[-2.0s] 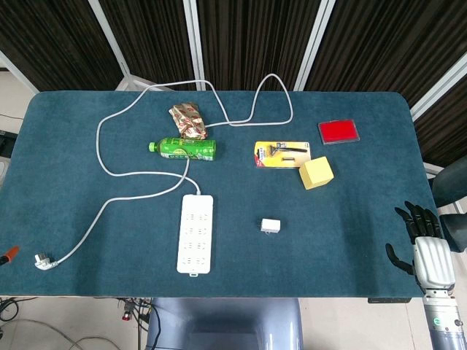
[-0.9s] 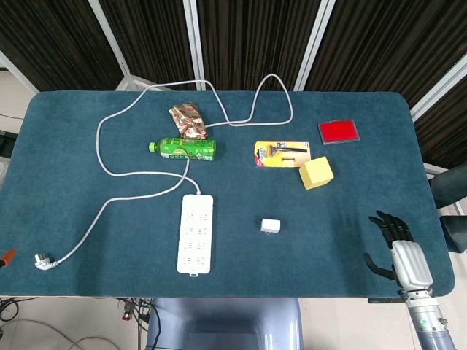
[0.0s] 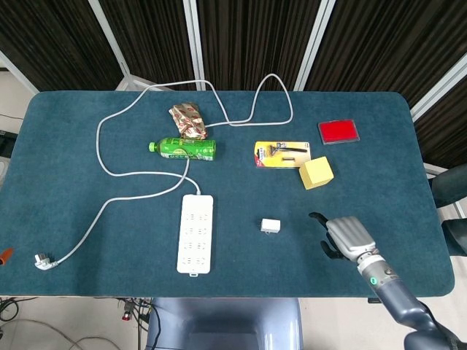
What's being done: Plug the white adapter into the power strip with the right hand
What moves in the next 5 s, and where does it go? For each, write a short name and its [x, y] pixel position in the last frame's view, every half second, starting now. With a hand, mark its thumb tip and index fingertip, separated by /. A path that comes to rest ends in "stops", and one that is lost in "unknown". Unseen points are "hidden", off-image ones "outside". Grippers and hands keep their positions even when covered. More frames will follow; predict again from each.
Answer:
white adapter: [271, 226] [271, 226] [271, 226] [267, 227] [261, 224] [256, 222] stops
right robot hand: [323, 243]/[310, 215] [301, 250]/[289, 224] [297, 252]/[285, 227] [290, 251]/[278, 226] [282, 246]/[270, 220] [269, 239]/[258, 208] [263, 234]/[256, 197] [264, 230]/[261, 193] [254, 236]/[252, 200] [252, 227]/[253, 194] [251, 229]/[252, 201]

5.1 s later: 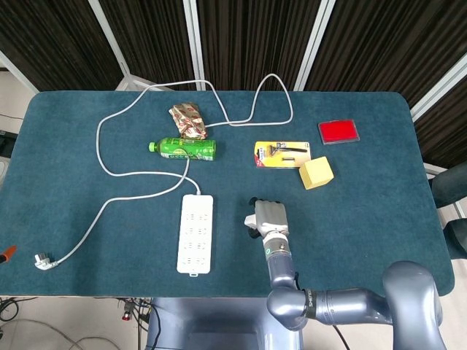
white adapter: [256, 222] [256, 222] [256, 222] [256, 222] [256, 221] [255, 221] [254, 220] hidden hidden [220, 216] hidden
right robot hand: [251, 230]/[252, 202] [253, 229]/[254, 204] [254, 229]/[255, 211] [254, 229]/[256, 213] [253, 229]/[255, 213] [254, 228]/[254, 213] [256, 227]/[252, 211] [251, 222]/[246, 208] [240, 220]/[235, 206] [226, 220]/[222, 206] [212, 221]/[207, 208]

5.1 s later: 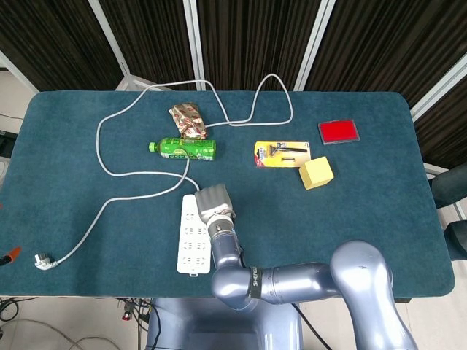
right robot hand: [209, 222]/[204, 208] [204, 220]/[200, 206] [204, 220]/[199, 206] [204, 222]/[200, 208] [204, 222]/[201, 209] [205, 222]/[201, 209] [205, 222]/[201, 209] [204, 223]/[201, 209] [202, 224]/[198, 211] [198, 226]/[194, 213] [197, 227]/[193, 213]

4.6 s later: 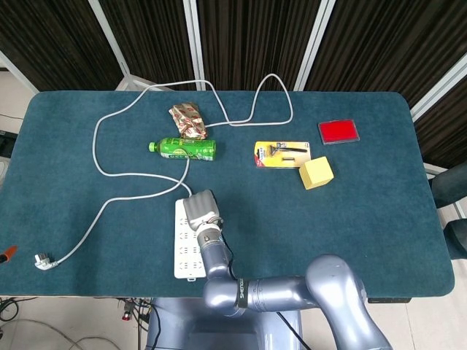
right robot hand: [198, 227]/[193, 213] [197, 228]/[192, 213] [196, 228]/[192, 213] [197, 229]/[190, 209] [198, 229]/[188, 201] [205, 229]/[191, 198] [229, 224]/[213, 186] [230, 234]/[210, 197] [225, 245]/[204, 208] [219, 250]/[198, 215] [216, 251]/[195, 216]

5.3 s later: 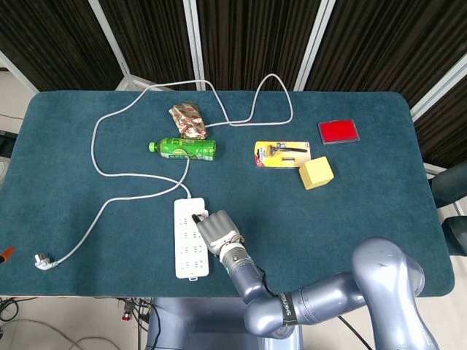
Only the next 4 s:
right robot hand: [215, 251]/[193, 216] [211, 251]/[191, 216] [210, 251]/[189, 216] [212, 250]/[191, 215] [214, 251]/[193, 215] [215, 251]/[193, 216] [217, 239]/[202, 203] [265, 210]/[258, 166] [362, 233]/[366, 191]

